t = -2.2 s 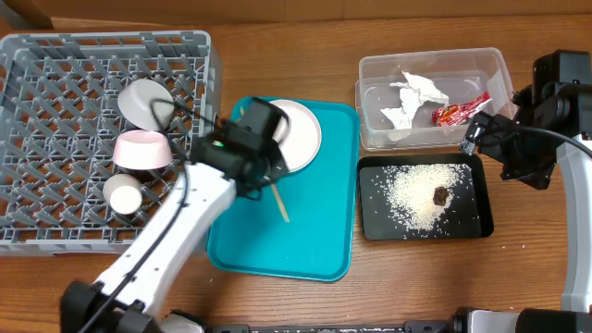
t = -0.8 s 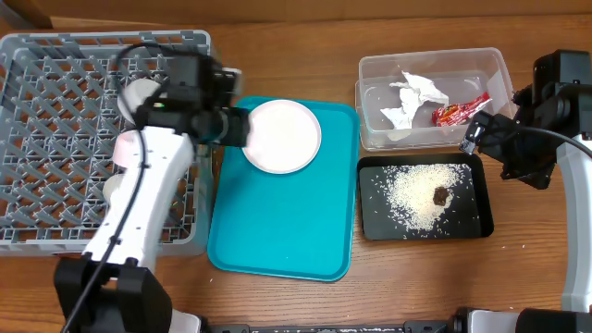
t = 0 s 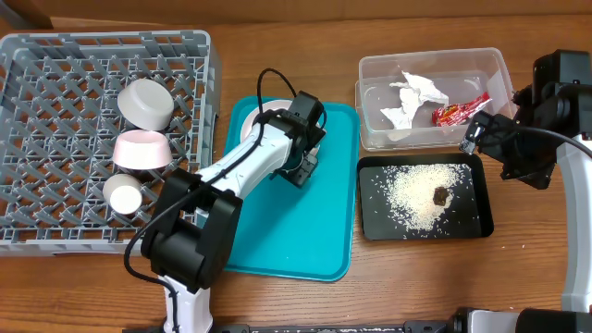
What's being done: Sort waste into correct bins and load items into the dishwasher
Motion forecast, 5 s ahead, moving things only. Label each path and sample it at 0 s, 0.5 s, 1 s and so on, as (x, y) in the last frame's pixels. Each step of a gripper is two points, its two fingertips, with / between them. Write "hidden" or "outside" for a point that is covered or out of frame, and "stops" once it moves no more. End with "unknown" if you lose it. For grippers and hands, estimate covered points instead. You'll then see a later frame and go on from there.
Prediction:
pale pink plate: (280, 136) (276, 137) (262, 149) (241, 133) (221, 117) (206, 110) (198, 118) (192, 125) stops
robot's left gripper: (282, 164)/(302, 177) (287, 170)/(295, 175) (295, 167)/(295, 168) (284, 103)/(284, 103) (228, 90)/(228, 90) (224, 105)/(224, 105) (205, 122)/(218, 117) (155, 113)/(202, 103) (119, 139)/(172, 121) stops
robot's right gripper: (459, 157)/(510, 177) (459, 157)/(509, 177) (459, 157)/(509, 177) (459, 157)/(510, 177) (459, 157)/(510, 177) (459, 158)/(509, 178) (459, 157)/(509, 177) (455, 170)/(456, 171) (343, 226)/(343, 226) (297, 301)/(297, 301) (296, 303)/(296, 303)

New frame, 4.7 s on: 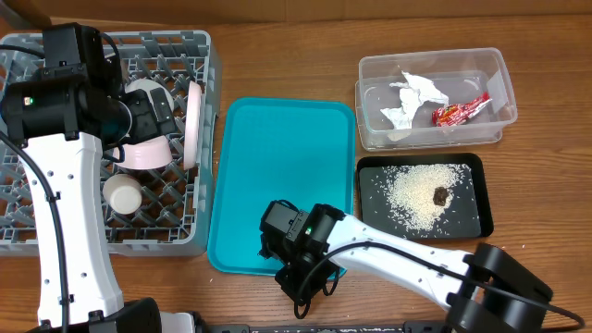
teal tray: (283, 187) (283, 187) (283, 187) (283, 187) (283, 187) (283, 187) (282, 182) (281, 180) (281, 177) (281, 170) (281, 166)
robot's right gripper: (298, 304)/(298, 303) (299, 305)/(299, 304) (308, 303)/(308, 303) (309, 298)/(310, 298) (308, 297)/(308, 297) (310, 297)/(310, 296) (309, 283)/(309, 283) (308, 280)/(308, 280) (300, 276)/(300, 276) (295, 265)/(295, 265) (300, 261)/(300, 261)

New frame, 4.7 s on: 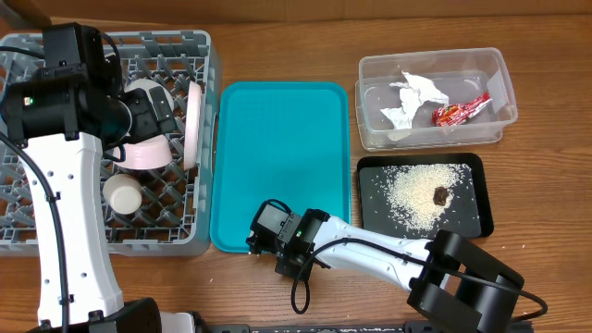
robot's left gripper: (117, 139)/(170, 119) (117, 138)/(170, 119) (129, 125)/(182, 110) (177, 141)/(230, 144) (164, 150)/(220, 153) (145, 201)/(204, 202) (147, 213)/(205, 213) stops
robot's right gripper: (295, 262)/(295, 262) (287, 251)/(288, 251) (314, 170)/(323, 165) (420, 144)/(464, 158) (433, 145)/(480, 155) (447, 182)/(500, 189) (445, 182)/(496, 189) (450, 180)/(504, 188) (440, 184)/(492, 184) (434, 185)/(484, 181) (428, 191)/(476, 189)

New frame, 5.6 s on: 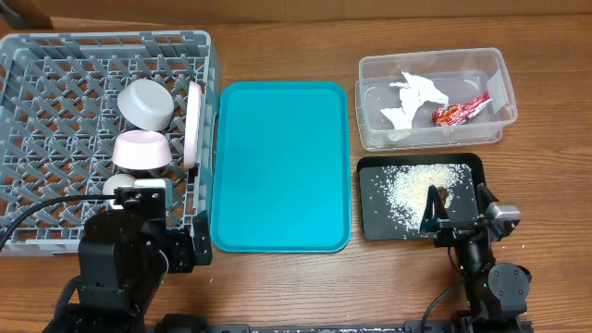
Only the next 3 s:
robot's left gripper: (147, 215)/(205, 214) (146, 215)/(204, 214) (161, 210)/(214, 209) (164, 189)/(214, 188) (176, 195)/(224, 197) stops

